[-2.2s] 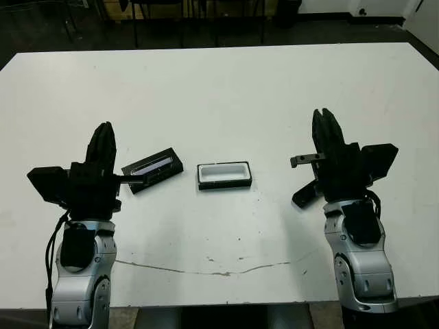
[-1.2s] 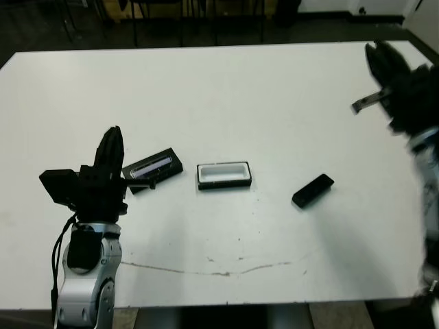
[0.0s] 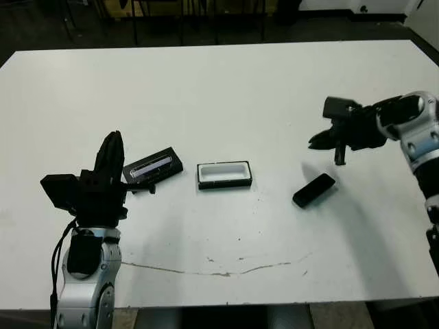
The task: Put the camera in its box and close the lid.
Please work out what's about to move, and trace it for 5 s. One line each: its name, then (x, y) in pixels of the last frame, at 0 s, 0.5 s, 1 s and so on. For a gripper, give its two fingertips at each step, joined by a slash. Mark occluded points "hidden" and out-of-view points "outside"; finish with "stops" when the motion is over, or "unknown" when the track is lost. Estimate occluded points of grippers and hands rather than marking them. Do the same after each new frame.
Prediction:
black bar-shaped camera: (313, 191) (313, 191) (316, 193) (319, 198) (321, 205) (322, 211) stops
left gripper: (113, 132)/(119, 131) (113, 132)/(119, 131) (113, 133)/(119, 132) (113, 133)/(118, 132) (112, 133)/(118, 132) (112, 133)/(117, 132) (111, 136)/(117, 135) (110, 139)/(116, 138) stops
right gripper: (308, 147)/(309, 141) (303, 168)/(304, 162) (309, 177)/(310, 172) (316, 181)/(317, 176) (320, 182)/(322, 177) (324, 183)/(326, 178) (328, 178)/(332, 169) (331, 173)/(338, 161) (333, 174)/(343, 155) (327, 196)/(343, 163) (322, 213)/(340, 178)

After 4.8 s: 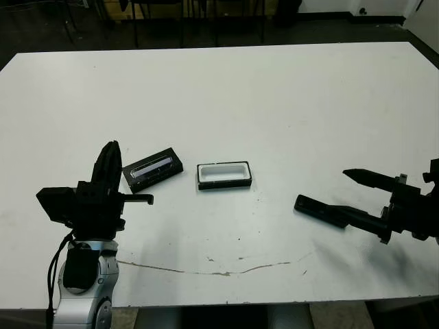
right gripper: (324, 208)/(342, 171) (319, 221)/(335, 187) (319, 229)/(338, 195) (320, 224)/(335, 199) (321, 219)/(332, 202) (322, 214)/(330, 205) (326, 214)/(335, 206) (345, 196)/(350, 183) (333, 206)/(336, 176) (318, 222)/(321, 178) (323, 227)/(328, 187)

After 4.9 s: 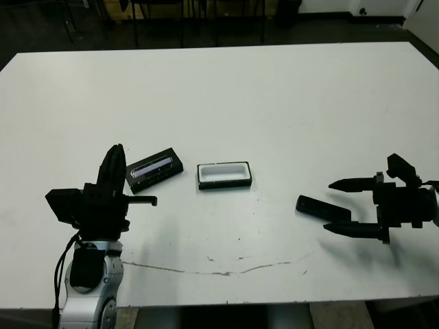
black bar-shaped camera: (324, 210) (324, 210) (323, 212) (311, 218) stops
right gripper: (323, 226)/(328, 186) (323, 231)/(327, 189) (327, 235)/(330, 205) (332, 223)/(332, 211) (328, 216)/(329, 203) (323, 211)/(326, 192) (317, 206)/(323, 181) (311, 222)/(318, 187) (306, 239)/(313, 193) (300, 241)/(308, 199) (297, 229)/(303, 203)

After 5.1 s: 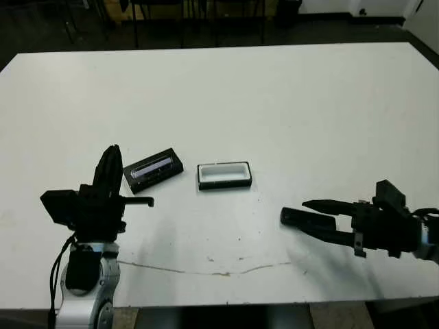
black bar-shaped camera: (308, 220) (308, 220) (308, 220) (308, 220) (308, 220) (308, 220) (308, 220) (308, 221) (309, 223) (311, 210) (297, 121)
right gripper: (297, 226)/(302, 204) (307, 220)/(313, 214) (322, 194)/(325, 181) (323, 211)/(324, 176) (321, 235)/(318, 184) (318, 245)/(315, 195) (315, 249)/(312, 201) (313, 243)/(312, 206) (315, 233)/(314, 215) (316, 219)/(318, 203) (300, 136)/(307, 119)

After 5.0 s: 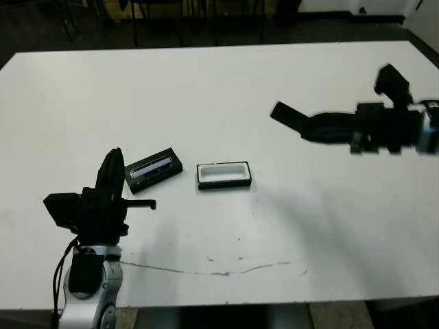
black bar-shaped camera: (297, 121) (257, 135) (241, 157) (237, 165) (234, 168) (230, 170) (226, 171) stops
left gripper: (114, 149)/(119, 148) (116, 148)/(121, 147) (117, 148)/(122, 147) (117, 150)/(122, 149) (117, 150)/(123, 150) (118, 151)/(123, 150) (119, 152)/(124, 151) (118, 152)/(124, 151) (117, 152)/(122, 150) (115, 151)/(121, 150) (122, 142)/(130, 147)
right gripper: (300, 136)/(307, 119) (263, 145)/(263, 128) (248, 164)/(244, 148) (245, 172)/(241, 156) (243, 175)/(238, 158) (238, 176)/(233, 160) (234, 178)/(229, 162) (242, 164)/(246, 144) (258, 139)/(276, 111) (274, 115)/(306, 79) (293, 112)/(323, 81)

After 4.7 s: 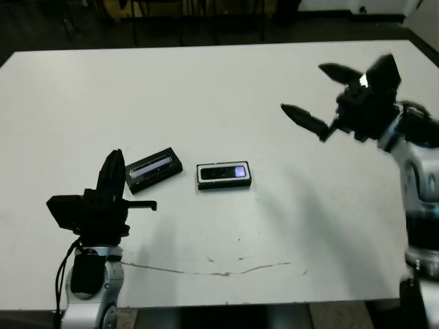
black box lid: (152, 170) (152, 170) (152, 170) (152, 170) (152, 170) (152, 170) (152, 170) (153, 170) (152, 168) (161, 151) (185, 150)
left gripper: (115, 151)/(120, 149) (127, 136)/(137, 145) (140, 122)/(154, 140) (145, 128)/(162, 156) (141, 144)/(158, 175) (140, 152)/(157, 182) (143, 158)/(161, 186) (146, 160)/(159, 180) (144, 160)/(158, 178) (151, 144)/(167, 163) (175, 141)/(189, 162)
right gripper: (281, 105)/(318, 66) (301, 116)/(325, 92) (321, 127)/(333, 117) (330, 134)/(337, 130) (331, 140)/(338, 136) (330, 143)/(336, 140) (329, 145)/(335, 142) (329, 145)/(335, 142) (328, 147)/(335, 144) (323, 151)/(328, 147) (318, 156)/(323, 152)

